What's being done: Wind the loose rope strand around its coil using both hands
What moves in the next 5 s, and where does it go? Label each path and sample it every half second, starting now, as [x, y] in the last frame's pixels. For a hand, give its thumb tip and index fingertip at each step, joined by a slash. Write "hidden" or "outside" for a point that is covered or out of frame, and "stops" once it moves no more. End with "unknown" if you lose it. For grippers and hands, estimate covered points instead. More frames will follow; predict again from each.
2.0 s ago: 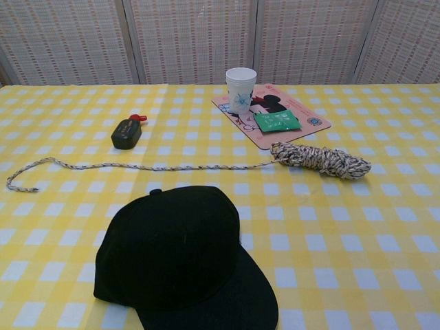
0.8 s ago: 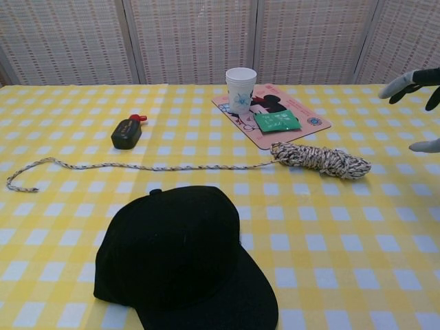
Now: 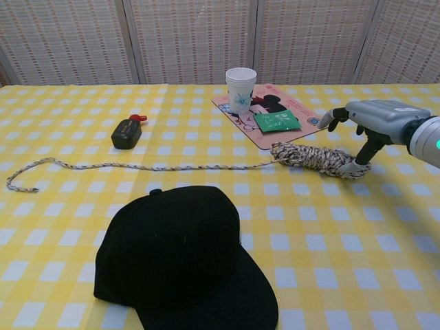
speckled coiled rope: [318, 160] [316, 158] [316, 158] [322, 165] [323, 151] [326, 126] [336, 115] [344, 115] [345, 119] [347, 122] [349, 124]
left robot hand: outside outside outside outside outside [0, 95]/[8, 66] [27, 117]/[46, 95] [60, 139]/[73, 124] [65, 154]/[73, 144] [66, 162]/[73, 156] [69, 167]/[74, 162]
right robot hand: [340, 170]/[319, 127] [323, 172]/[305, 134] [324, 171]/[301, 147] [318, 175]/[309, 155] [316, 159]/[308, 139] [316, 132]/[309, 112] [324, 121]/[316, 100] [332, 120]/[324, 99] [333, 125]/[325, 104] [335, 127]/[327, 107] [337, 129]/[329, 109]

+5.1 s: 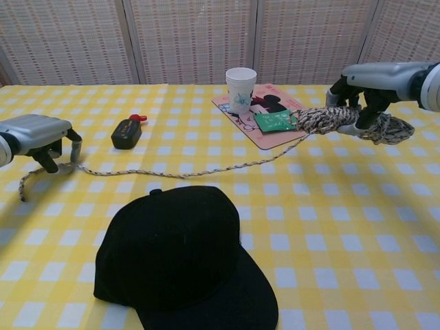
speckled coiled rope: [350, 124] [351, 126] [350, 127] [350, 120] [332, 109] [284, 89] [231, 77] [198, 80] [174, 88] [164, 82] [173, 59]
left robot hand: [70, 167]/[74, 163] [72, 167]/[72, 164] [71, 166]/[69, 164] [64, 149]/[62, 147] [50, 95]/[48, 91] outside outside outside outside outside outside
right robot hand: [337, 129]/[329, 109] [338, 131]/[331, 111] [337, 132]/[330, 112] [337, 124]/[330, 105] [320, 114]/[315, 93] [274, 94]/[271, 71] [223, 83]/[221, 58] [191, 87]/[188, 61] [168, 95]/[164, 68] [159, 91]/[154, 61] [169, 68]/[166, 35]

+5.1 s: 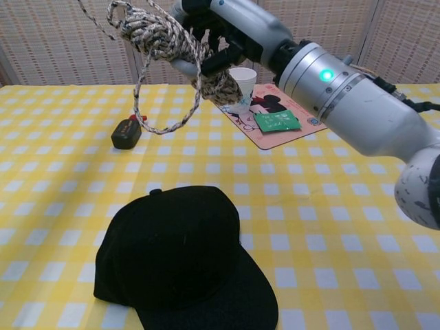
speckled coiled rope: [175, 54] [204, 17] [237, 3] [242, 5] [225, 7] [188, 14] [151, 36] [135, 45] [129, 51] [143, 42] [163, 25]
left robot hand: outside [47, 0]/[44, 0] [36, 3]/[34, 0] outside outside outside outside outside outside outside outside
right robot hand: [172, 63]/[168, 29] [192, 18]/[193, 4] [223, 0]/[225, 0] [226, 1]/[227, 0] [206, 1]/[207, 0] [173, 16]/[173, 0] [142, 43]/[144, 10] [128, 53]/[128, 19] [124, 60]/[125, 25] [136, 51]/[136, 15] [145, 26]/[147, 0]

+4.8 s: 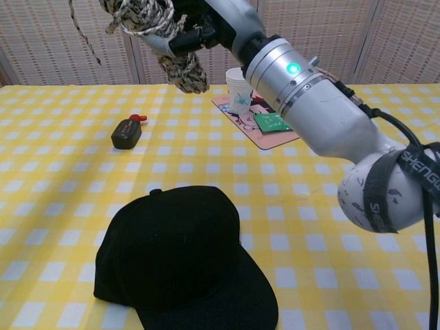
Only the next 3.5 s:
speckled coiled rope: [157, 32] [172, 16] [177, 8] [183, 5] [207, 3] [252, 3] [299, 7] [356, 8]
left robot hand: outside [65, 6]/[63, 0] [67, 18]/[63, 13] [67, 29]/[73, 17] [51, 32]/[55, 21] [7, 39]/[6, 27] outside outside
right robot hand: [142, 36]/[143, 0] [150, 11]/[153, 0] [156, 2]/[161, 0] [164, 0]/[169, 0] [188, 0]/[192, 0] [232, 0]/[237, 0] [276, 4]/[281, 0] [333, 12]/[337, 0]

